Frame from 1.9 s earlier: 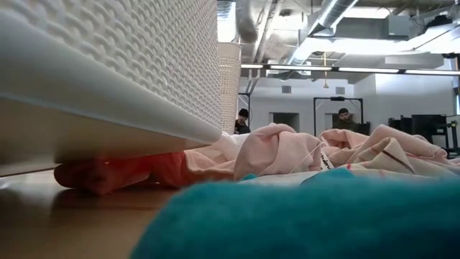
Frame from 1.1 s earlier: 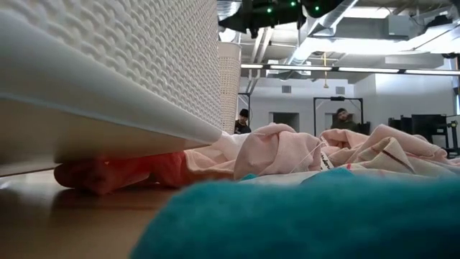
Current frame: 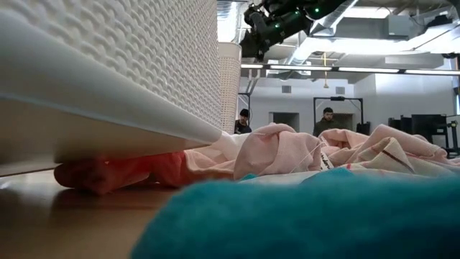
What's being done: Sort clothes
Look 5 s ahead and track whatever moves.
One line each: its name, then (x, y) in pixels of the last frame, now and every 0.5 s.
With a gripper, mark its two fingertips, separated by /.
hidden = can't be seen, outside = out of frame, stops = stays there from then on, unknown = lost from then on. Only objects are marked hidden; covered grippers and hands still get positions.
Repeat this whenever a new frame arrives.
light pink garment with tag: (385, 148) (385, 148) (385, 148) (385, 148) (385, 148) (385, 148) (387, 148) (390, 148) (390, 143) (381, 119) (374, 95)
pink sock: (338, 142) (338, 142) (338, 142) (338, 142) (338, 142) (338, 142) (337, 145) (337, 148) (334, 144) (325, 113) (318, 86)
robot's right gripper: (230, 58)/(230, 58) (229, 57)/(230, 63) (259, 16)/(258, 25) outside outside/(383, 13) (437, 43)/(413, 64) (368, 97)/(358, 105) (354, 164)/(349, 161) (357, 154)/(357, 154) (354, 88)/(354, 88) (355, 30)/(355, 30)

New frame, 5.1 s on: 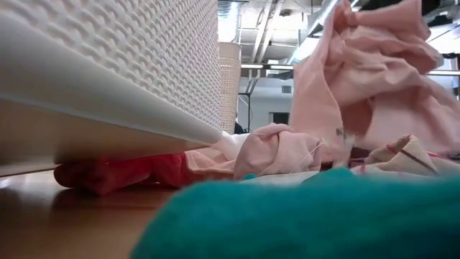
light pink garment with tag: (372, 91) (371, 81) (361, 63) (361, 62) (369, 67) (353, 121) (349, 135) stops
pink sock: (316, 81) (309, 61) (292, 25) (288, 22) (283, 19) (288, 9) hidden hidden hidden hidden hidden
robot's right gripper: (351, 20)/(351, 20) outside outside outside outside outside outside outside outside outside outside

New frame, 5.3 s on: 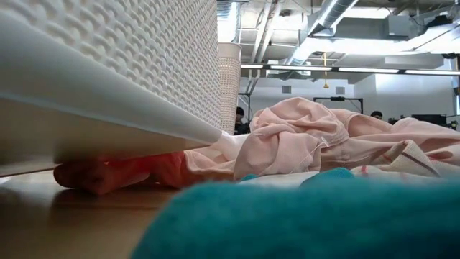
light pink garment with tag: (349, 135) (349, 135) (349, 135) (349, 135) (349, 135) (348, 135) (347, 131) (350, 107) (345, 71) (338, 35) hidden
robot's left gripper: outside (13, 32)/(12, 32) (20, 28)/outside outside outside outside outside outside outside outside outside
robot's right gripper: outside outside outside (398, 35)/(377, 51) (357, 103)/(336, 113) (325, 125)/(311, 133) (303, 123)/(297, 125) (306, 58)/(306, 58) outside outside outside

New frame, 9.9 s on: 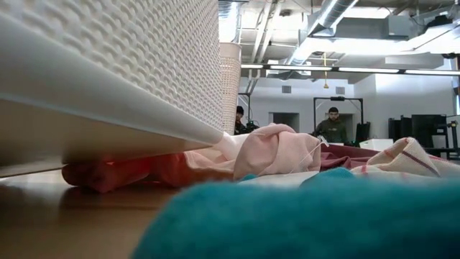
robot's left gripper: outside outside outside outside outside (107, 15)/(106, 15) outside outside (36, 47)/(1, 42) (55, 29)/outside outside
robot's right gripper: outside outside outside outside outside outside outside/(370, 1) outside outside outside/(361, 1) outside/(355, 15)

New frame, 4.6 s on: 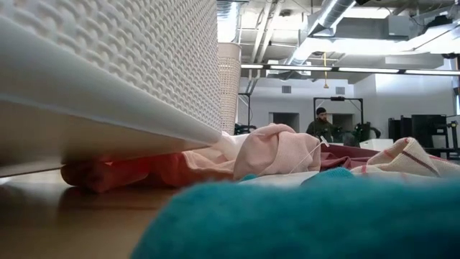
maroon garment: (367, 159) (367, 159) (367, 159) (367, 159) (367, 159) (365, 160) (362, 159) (352, 132) (339, 96) hidden hidden
robot's left gripper: (53, 2)/outside outside outside outside outside outside outside outside outside outside outside
robot's right gripper: outside/(360, 1) (371, 25)/(357, 36) (360, 110)/(353, 113) (357, 141)/(353, 144) (359, 149)/(356, 152) (353, 182)/(352, 181) (346, 180)/(346, 180) (328, 116)/(328, 116) (313, 34)/(313, 34) outside outside

